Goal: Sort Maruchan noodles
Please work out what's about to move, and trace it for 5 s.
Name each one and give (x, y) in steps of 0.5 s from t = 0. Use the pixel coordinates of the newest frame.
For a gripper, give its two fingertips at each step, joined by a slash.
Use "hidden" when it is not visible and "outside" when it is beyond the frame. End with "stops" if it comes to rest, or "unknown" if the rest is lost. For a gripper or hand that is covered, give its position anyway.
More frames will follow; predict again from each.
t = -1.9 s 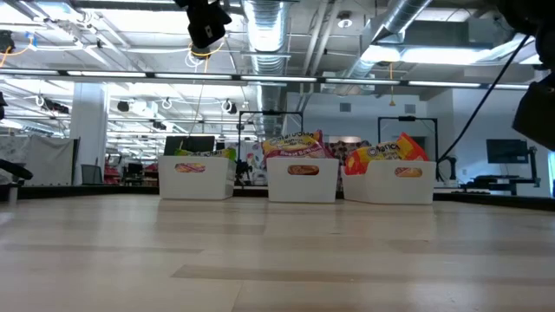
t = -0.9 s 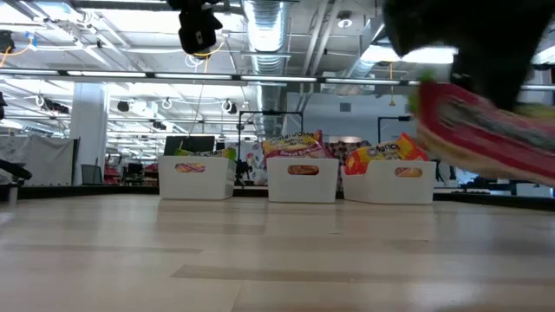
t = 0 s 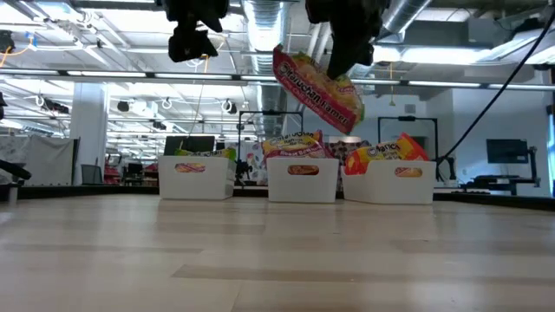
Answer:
green and pink Maruchan noodle packet: (318, 90) (311, 108) (310, 110) (308, 110) (302, 109) (294, 108) (250, 105) (216, 125) (212, 153) (211, 165) (212, 167)
white plastic bin: (197, 178) (197, 178) (197, 178) (197, 178) (197, 178) (197, 178) (197, 178) (200, 178) (204, 178) stops
robot's left gripper: (217, 54)/(221, 33) (254, 77)/(266, 58) (285, 94)/(297, 75) (290, 98)/(301, 81) (293, 93)/(298, 84) (291, 94)/(296, 85) (237, 87)/(242, 80) (200, 107)/(206, 104) (192, 140)/(197, 136) (186, 161)/(191, 157) (184, 160)/(189, 154)
robot's right gripper: (330, 79)/(330, 80) (321, 94)/(321, 95) (318, 96)/(318, 96) (317, 95)/(318, 95) (314, 87)/(314, 87) (319, 87)/(321, 91) (337, 61)/(340, 68) (350, 61)/(354, 67) stops

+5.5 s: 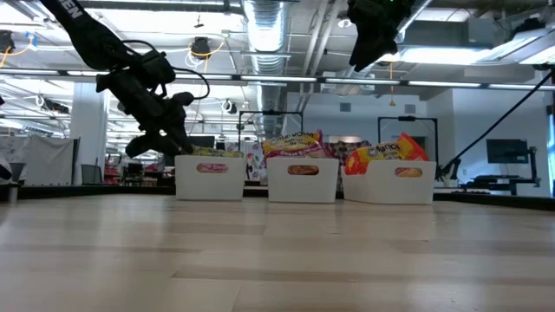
robot's left gripper: (185, 158)/(192, 152) (191, 146)/(197, 136) (198, 120)/(201, 111) (211, 126)/(215, 118) (192, 165)/(199, 160) (169, 175)/(176, 173) (175, 160)/(182, 155) (196, 80)/(200, 73) (165, 24)/(162, 13) (125, 36)/(117, 25) (129, 85)/(122, 76)
robot's right gripper: (349, 64)/(355, 70) (350, 65)/(356, 71) (353, 66)/(358, 72) (353, 66)/(358, 72) (353, 66)/(358, 72) (353, 67)/(359, 73) (356, 67)/(361, 74) (336, 39)/(339, 52) outside outside outside

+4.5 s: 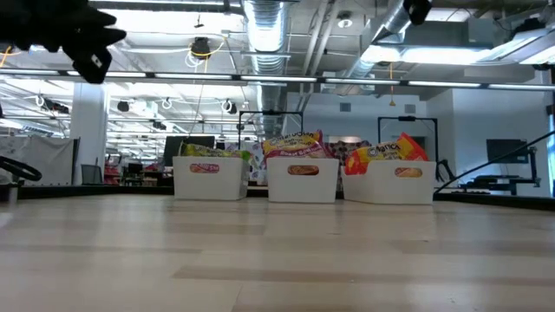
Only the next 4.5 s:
robot's left gripper: (125, 33)/(118, 22) (129, 87)/(121, 78) (132, 87)/(125, 78) stops
robot's right gripper: outside outside (398, 4)/(387, 26) (438, 22)/(424, 42) (437, 78)/(427, 94) (431, 83)/(425, 98) stops

